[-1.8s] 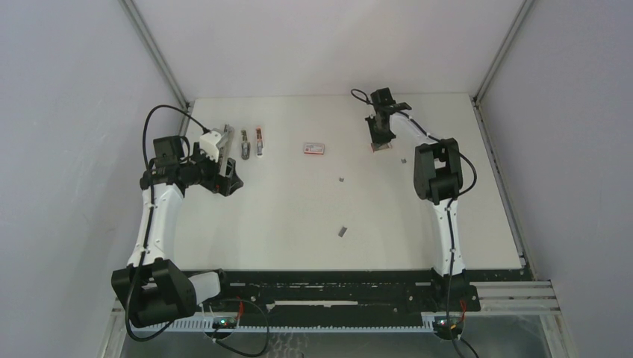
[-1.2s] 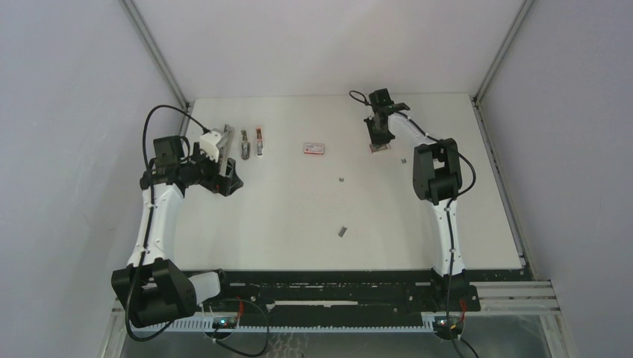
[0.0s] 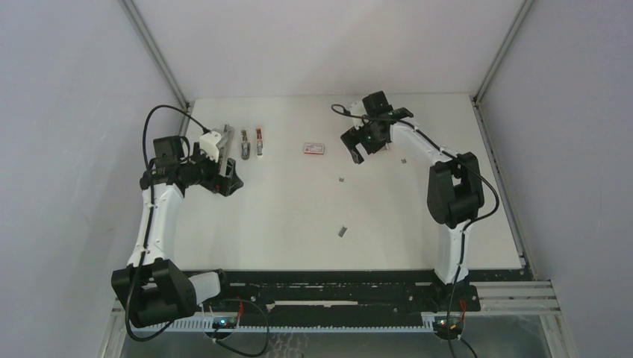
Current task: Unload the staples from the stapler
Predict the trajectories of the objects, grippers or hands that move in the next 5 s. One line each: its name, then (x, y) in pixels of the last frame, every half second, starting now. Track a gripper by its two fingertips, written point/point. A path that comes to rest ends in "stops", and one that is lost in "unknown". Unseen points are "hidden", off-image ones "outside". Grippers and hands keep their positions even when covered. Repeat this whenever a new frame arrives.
robot's right gripper: (355, 161)/(375, 145) (351, 196)/(360, 173) (354, 229)/(355, 204) (350, 231)/(349, 206) (345, 231)/(346, 205) (328, 214)/(332, 188) (332, 180)/(349, 158) (335, 206)/(350, 195) (336, 217)/(341, 213) (335, 221)/(340, 217) (336, 224)/(340, 221)

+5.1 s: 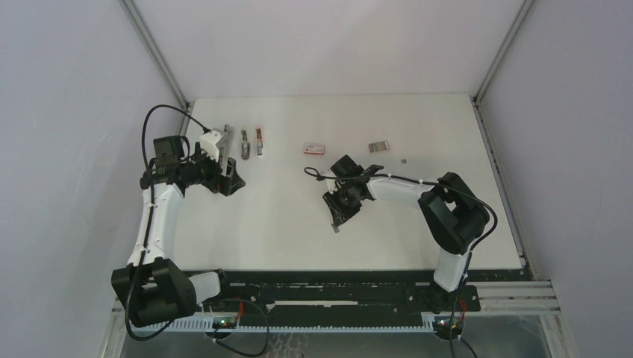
long grey staple strip: (335, 227) (335, 227) (336, 227) (337, 226) (355, 175) (379, 144) stops
robot's right gripper: (335, 225)/(340, 222) (335, 227)/(338, 224) (335, 226)/(336, 225) (338, 224)/(338, 224) (355, 175)/(355, 175) (381, 142)/(381, 142) stops

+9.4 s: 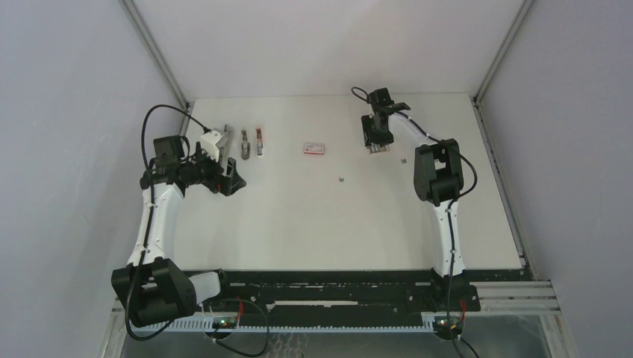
red-edged staple box tray: (379, 148) (379, 148) (380, 147) (376, 156) (365, 175) stops
long grey staple strip: (379, 148) (379, 148) (380, 147) (376, 156) (365, 175) stops
robot's right gripper: (369, 147)/(380, 146) (369, 148)/(380, 147) (371, 150)/(378, 149) (368, 155)/(375, 154) (356, 180)/(364, 178) (356, 177)/(366, 173) (386, 155)/(400, 152) (406, 156)/(415, 155) (406, 154)/(411, 154) stops

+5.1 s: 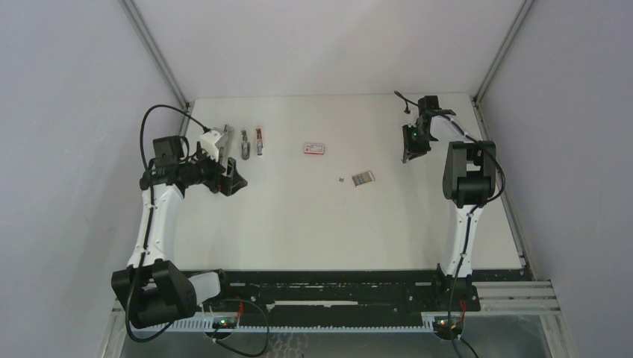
small grey staple piece: (404, 160) (404, 160) (399, 161) (378, 165) (365, 171) stops
robot's right gripper: (406, 158)/(410, 158) (407, 159)/(408, 159) (404, 162)/(404, 162) (374, 163)/(374, 163) (366, 170)/(366, 170) stops

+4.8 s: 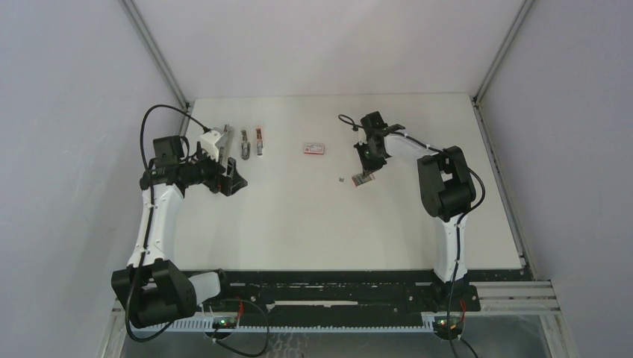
small grey staple piece: (341, 179) (341, 179) (341, 179) (341, 179) (341, 179) (342, 180) (343, 179) (344, 179) (346, 176) (348, 171) (371, 176)
robot's right gripper: (365, 174)/(365, 174) (364, 173)/(366, 172) (356, 165)/(361, 163) (341, 175)/(348, 172) (342, 180)/(348, 177) (343, 180)/(348, 178) (345, 178)/(349, 176) (346, 177)/(349, 175) (347, 176)/(347, 176) (349, 171)/(349, 171) (372, 174)/(372, 174)

